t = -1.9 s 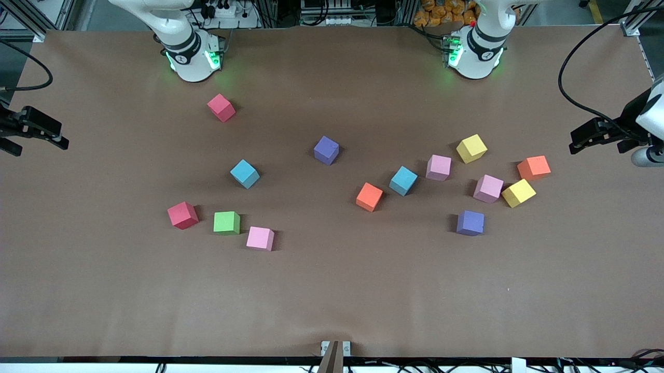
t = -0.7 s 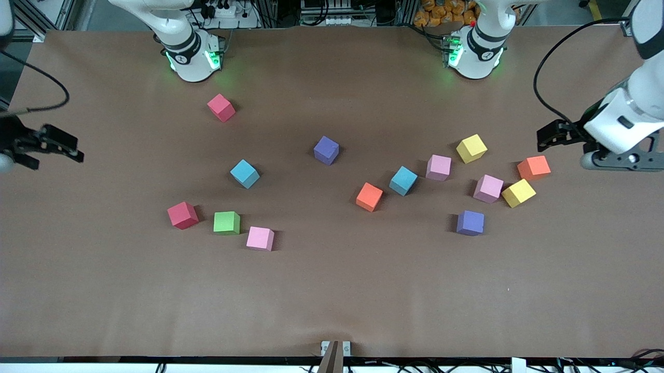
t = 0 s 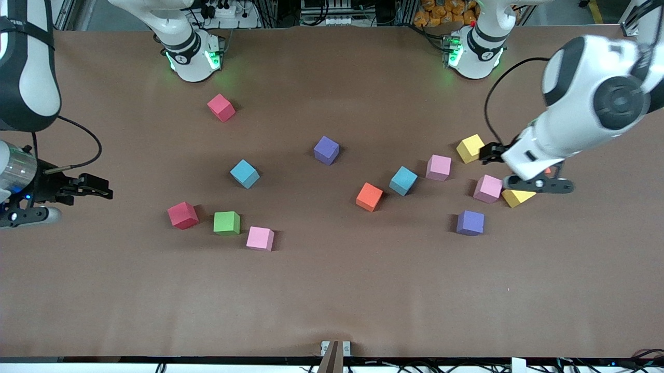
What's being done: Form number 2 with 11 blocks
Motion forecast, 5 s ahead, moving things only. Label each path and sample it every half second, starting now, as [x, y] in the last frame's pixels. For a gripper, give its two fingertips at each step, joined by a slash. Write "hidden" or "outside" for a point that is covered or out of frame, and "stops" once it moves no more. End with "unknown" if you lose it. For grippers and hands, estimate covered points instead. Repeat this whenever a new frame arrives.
robot's left gripper: [485, 162]/[521, 165] [450, 163]/[482, 167] [445, 161]/[474, 165] [429, 157]/[458, 160] [425, 162]/[453, 164] [430, 165]/[457, 167] [428, 167]/[456, 170] [428, 165]/[454, 168] [432, 166]/[451, 167] [423, 167]/[438, 166] [426, 155]/[443, 152]
robot's right gripper: [75, 201]/[111, 196] [80, 208]/[115, 203] [96, 215]/[131, 209] [107, 216]/[142, 210] [118, 219]/[152, 213] [141, 223]/[174, 219] [152, 232]/[185, 228] [152, 236]/[185, 231] [160, 236]/[193, 231] [168, 235]/[201, 228] [175, 229]/[207, 222]

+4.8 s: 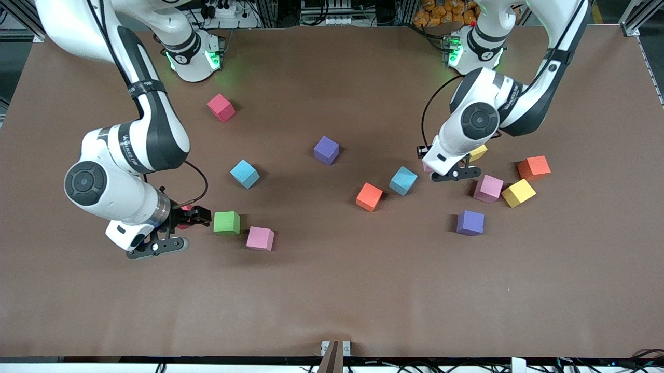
pink block: [435, 163] hidden hidden hidden hidden hidden hidden hidden [343, 102] [335, 103] [333, 103]
robot's left gripper: [426, 157]/[443, 154] [419, 144]/[436, 143] [404, 130]/[421, 130] [400, 125]/[418, 125] [395, 120]/[412, 120] [382, 113]/[399, 114] [370, 112]/[386, 114] [347, 101]/[362, 102] [333, 102]/[348, 102] [327, 105]/[341, 104] [325, 101]/[339, 100]
robot's right gripper: [174, 230]/[207, 223] [175, 229]/[207, 222] [175, 230]/[207, 223] [181, 235]/[212, 229] [188, 239]/[219, 232] [191, 240]/[222, 233] [191, 240]/[222, 233] [192, 241]/[222, 234] [194, 242]/[224, 236] [193, 243]/[223, 234] [193, 236]/[222, 227]

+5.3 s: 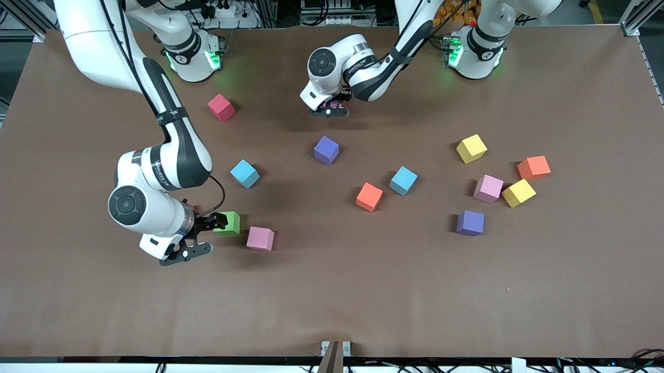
robot's left gripper: [325, 101]/[339, 101] [321, 105]/[345, 106] [319, 107]/[345, 106] [322, 125]/[350, 119] [319, 140]/[343, 126] [318, 146]/[340, 129] [318, 153]/[337, 135] [317, 157]/[335, 139] [319, 157]/[336, 139] [316, 155]/[332, 138] [322, 159]/[333, 148]
robot's right gripper: [193, 236]/[222, 226] [191, 236]/[220, 227] [191, 236]/[220, 227] [191, 237]/[220, 228] [190, 236]/[220, 227] [207, 231]/[236, 220] [230, 222]/[258, 210] [240, 225]/[268, 213] [240, 231]/[268, 223] [240, 235]/[268, 229] [242, 237]/[270, 233]

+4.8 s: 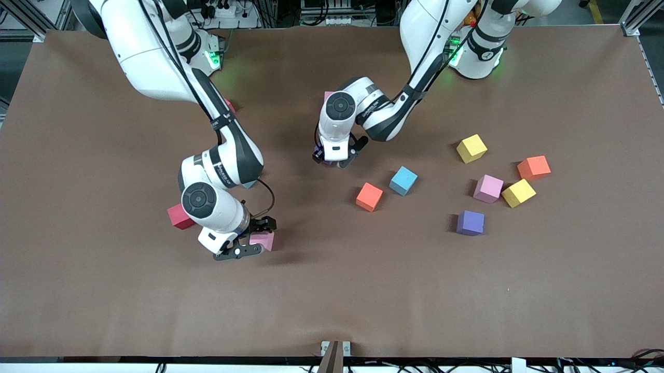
purple block: [329, 152] [328, 155] [348, 171] [377, 194] [387, 195] [383, 194] [383, 193] [384, 190] [383, 185] [382, 179] [384, 169]
robot's left gripper: [320, 159]/[334, 144] [322, 163]/[332, 151] [343, 178]/[354, 165] [372, 203]/[382, 189] [382, 208]/[391, 193] [379, 204]/[388, 189] [380, 205]/[388, 189] [381, 202]/[386, 185] [382, 199]/[383, 181] [381, 192]/[381, 175] [384, 181]/[384, 164]
robot's right gripper: [241, 236]/[269, 230] [248, 241]/[276, 238] [247, 243]/[274, 240] [246, 243]/[273, 240] [244, 243]/[271, 241] [250, 243]/[267, 242] [253, 243]/[270, 242] [253, 241]/[270, 239] stops

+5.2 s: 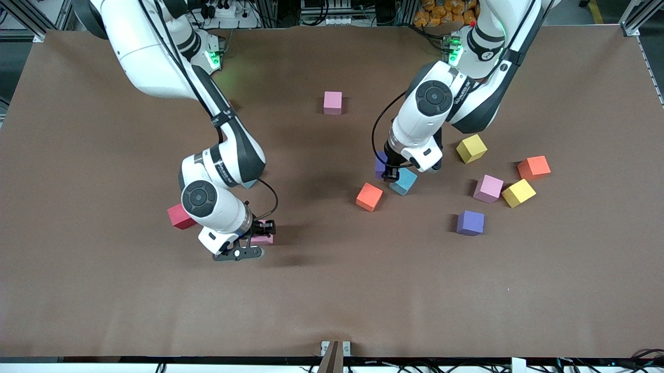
pink block: [261, 232] [259, 229] [257, 228] [253, 228] [256, 226] [259, 224] [262, 219] [264, 214] stops
robot's right gripper: [251, 236]/[268, 235] [248, 233]/[265, 231] [247, 234]/[265, 232] [241, 234]/[260, 231] [245, 230]/[264, 228] [243, 230]/[262, 227] [256, 222]/[275, 219] [251, 220]/[270, 216] stops

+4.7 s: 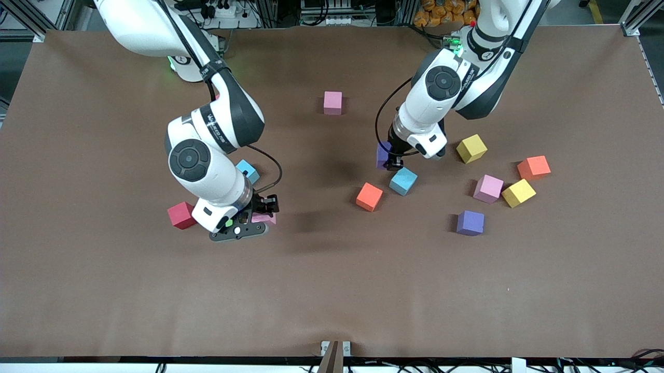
purple block: [388, 155] [384, 155] [384, 154] [384, 154] [383, 155] [384, 160] [389, 168] [386, 167] [379, 162] [374, 159] [374, 159]
robot's left gripper: [387, 167]/[387, 150] [384, 166]/[384, 149] [383, 164]/[383, 148] [383, 165]/[384, 149] [383, 166]/[383, 149] [382, 169]/[382, 153] [393, 182]/[392, 165] [387, 178]/[386, 161] [381, 174]/[379, 157] [375, 170]/[373, 154] [375, 171]/[373, 154]

